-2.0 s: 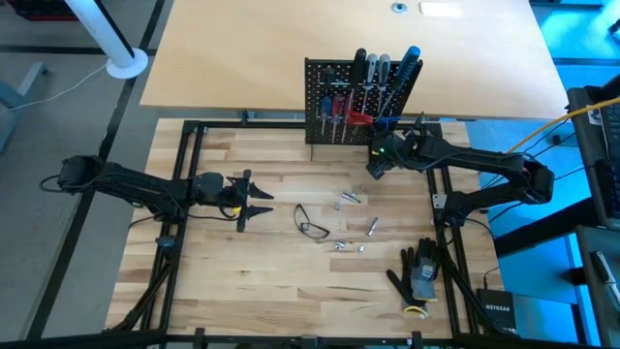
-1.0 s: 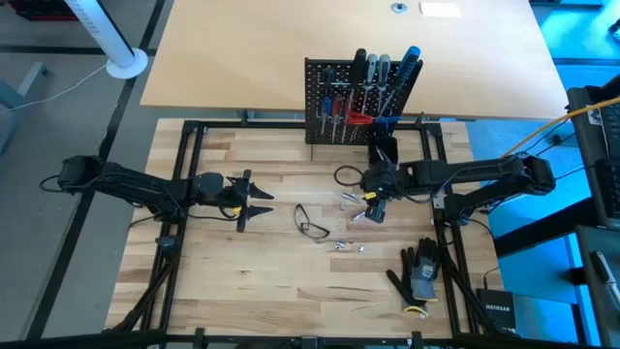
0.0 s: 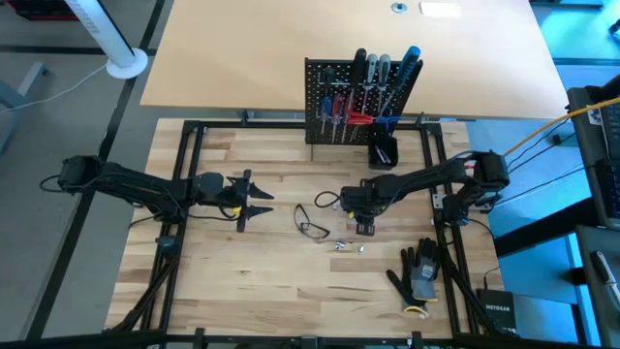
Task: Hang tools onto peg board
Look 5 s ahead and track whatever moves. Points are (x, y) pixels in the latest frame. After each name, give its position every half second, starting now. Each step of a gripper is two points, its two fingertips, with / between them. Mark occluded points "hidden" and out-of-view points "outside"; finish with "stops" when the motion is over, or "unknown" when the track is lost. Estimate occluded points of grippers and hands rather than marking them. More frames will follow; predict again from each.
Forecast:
robot's right gripper: (360, 217)/(361, 209) (358, 218)/(359, 210) (358, 215)/(358, 212) (358, 204)/(359, 201) (371, 171)/(372, 168) (383, 151)/(385, 149) (383, 154)/(388, 149) (377, 162)/(383, 155) (346, 186)/(349, 178) (353, 203)/(355, 196) (356, 206)/(358, 199)

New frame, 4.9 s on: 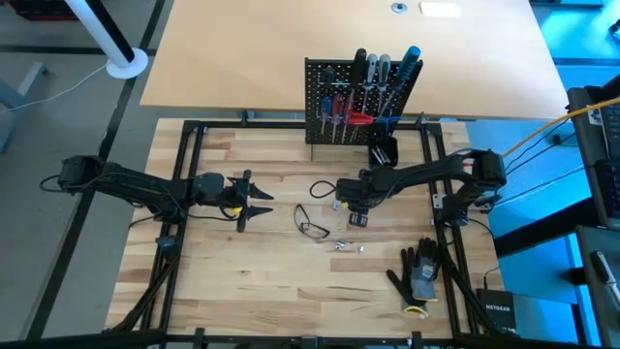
robot's right gripper: (356, 205)/(358, 198) (356, 207)/(358, 200) (355, 207)/(357, 200) (355, 207)/(357, 200) (355, 204)/(355, 203) (354, 202)/(354, 202) (342, 215)/(342, 212) (347, 225)/(348, 218) (346, 225)/(347, 222) (343, 223)/(343, 220) (355, 201)/(356, 198)

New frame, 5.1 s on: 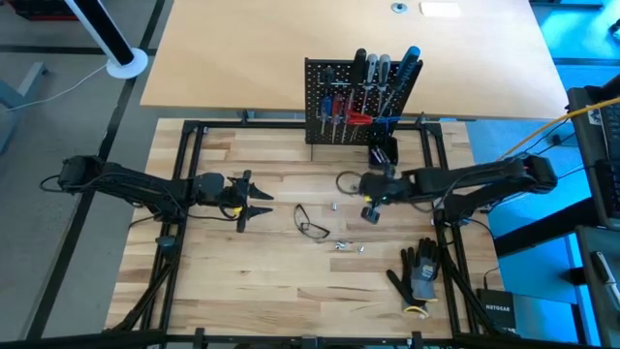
robot's right gripper: (360, 193)/(360, 191) (382, 160)/(384, 159) (382, 153)/(386, 151) (375, 170)/(382, 165) (369, 188)/(376, 183) (358, 190)/(367, 186) stops

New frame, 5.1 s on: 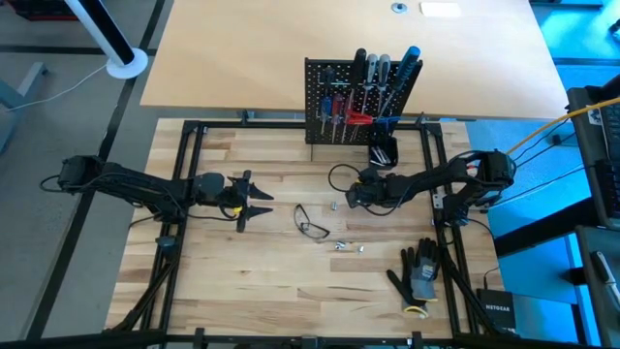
robot's right gripper: (360, 188)/(369, 184) (362, 188)/(365, 186) (358, 185)/(361, 183) (371, 165)/(375, 163) (384, 148)/(389, 146) (371, 166)/(381, 161) (350, 195)/(357, 187) (348, 199)/(355, 192) (348, 198)/(356, 191) (351, 195)/(354, 193) (354, 192)/(357, 190)

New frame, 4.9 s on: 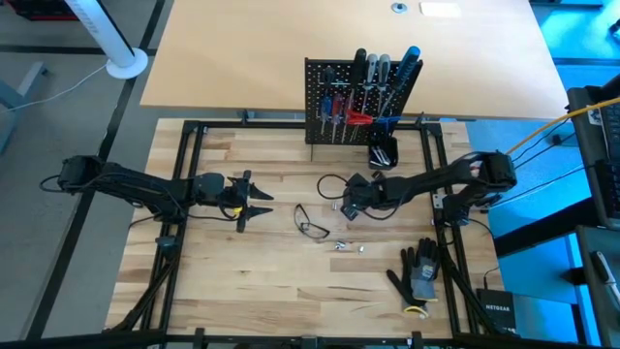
robot's right gripper: (353, 194)/(356, 191) (364, 173)/(368, 171) (384, 154)/(389, 153) (379, 158)/(389, 154) (349, 178)/(357, 170) (335, 196)/(343, 190) (330, 206)/(339, 201) (329, 209)/(338, 205) (334, 207)/(336, 205) (334, 200)/(337, 198) (366, 174)/(370, 172)

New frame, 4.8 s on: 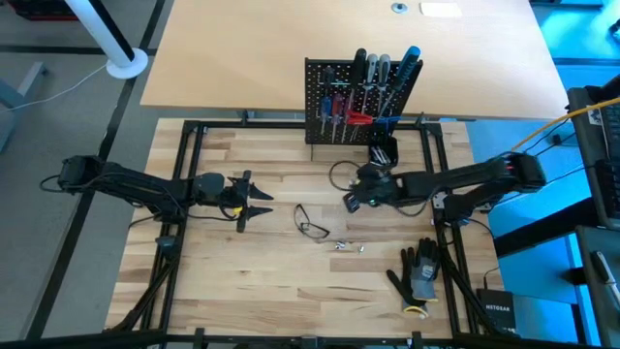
robot's right gripper: (350, 187)/(353, 184) (381, 165)/(386, 163) (386, 157)/(392, 155) (369, 174)/(380, 167) (354, 217)/(360, 206) (346, 247)/(349, 235) (342, 252)/(346, 240) (340, 244)/(345, 233) (342, 240)/(347, 230) (347, 232)/(349, 229) (355, 218)/(357, 214)

